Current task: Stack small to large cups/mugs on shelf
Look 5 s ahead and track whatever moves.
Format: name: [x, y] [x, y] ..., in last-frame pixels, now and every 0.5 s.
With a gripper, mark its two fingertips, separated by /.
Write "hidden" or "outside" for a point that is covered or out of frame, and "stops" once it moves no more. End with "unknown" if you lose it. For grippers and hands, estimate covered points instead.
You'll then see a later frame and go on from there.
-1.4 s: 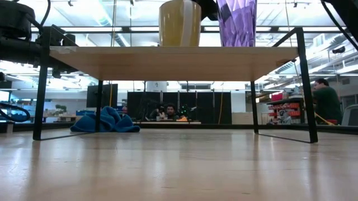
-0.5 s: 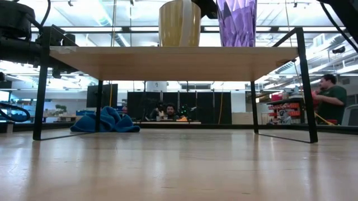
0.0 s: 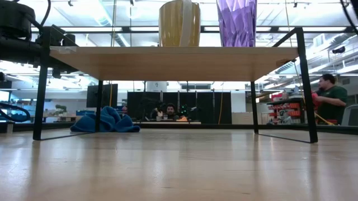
tall purple faceted cup: [237, 22] [235, 23] [232, 23] stops
robot's right gripper: outside outside [229, 15]/[230, 15] [198, 23]/[198, 23] outside [184, 1]/[184, 1] [180, 6]/[180, 6] outside outside [253, 16]/[253, 16] [235, 50]/[235, 50]

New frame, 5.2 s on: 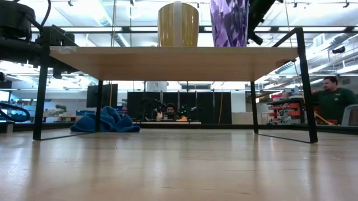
robot's left gripper: [96, 67]/[96, 66] [96, 67]/[96, 66] [96, 67]/[96, 66] [96, 67]/[96, 66] [96, 67]/[96, 66] [96, 67]/[96, 66] [96, 67]/[96, 66] [97, 49]/[97, 48] outside outside [12, 31]/[12, 31]
robot's right gripper: [233, 51]/[233, 51] [233, 53]/[233, 53] [229, 50]/[229, 50] [233, 52]/[233, 52] [238, 51]/[238, 51] [263, 23]/[264, 23] [283, 7]/[284, 7] [310, 17]/[310, 18] [339, 8]/[338, 9] [352, 14]/[351, 15] [352, 25]/[351, 26]

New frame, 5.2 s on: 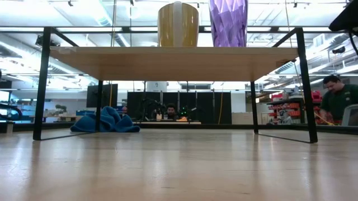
robot's left gripper: [19, 0]/outside outside outside [100, 5]/[100, 5] outside outside outside outside outside outside outside
robot's right gripper: [348, 25]/[348, 26] [347, 25]/[347, 26] [345, 27]/[344, 28] [345, 26]/[344, 27] [345, 26]/[344, 27] [351, 26]/[350, 27] outside stops

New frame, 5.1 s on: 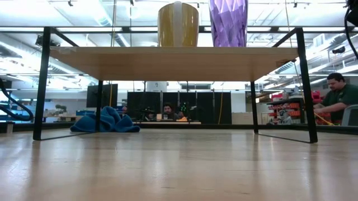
short red faceted cup: hidden hidden hidden hidden hidden hidden [126, 1] [132, 7] [128, 15] [122, 20] [124, 25]
robot's left gripper: outside outside outside outside outside outside outside outside [116, 9]/[116, 9] [109, 20]/[109, 20] [112, 26]/[112, 26]

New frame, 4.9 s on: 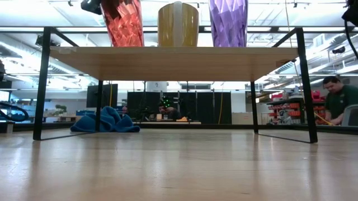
short red faceted cup: [123, 24] [125, 26] [126, 27] [126, 27] [126, 28] [126, 28] [126, 28] stops
robot's left gripper: [111, 24]/[111, 24] [112, 27]/[112, 26] [112, 27]/[112, 27] [111, 26]/[112, 26] [113, 29]/[113, 29] [112, 28]/[113, 28] [113, 29]/[113, 29] [113, 31]/[114, 30] [115, 34]/[115, 33] [113, 33]/[115, 32] [111, 31]/[115, 28]

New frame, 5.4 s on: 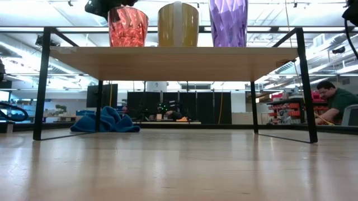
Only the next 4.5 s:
robot's left gripper: [110, 28]/[114, 24] [95, 1]/outside outside outside outside outside outside outside outside outside

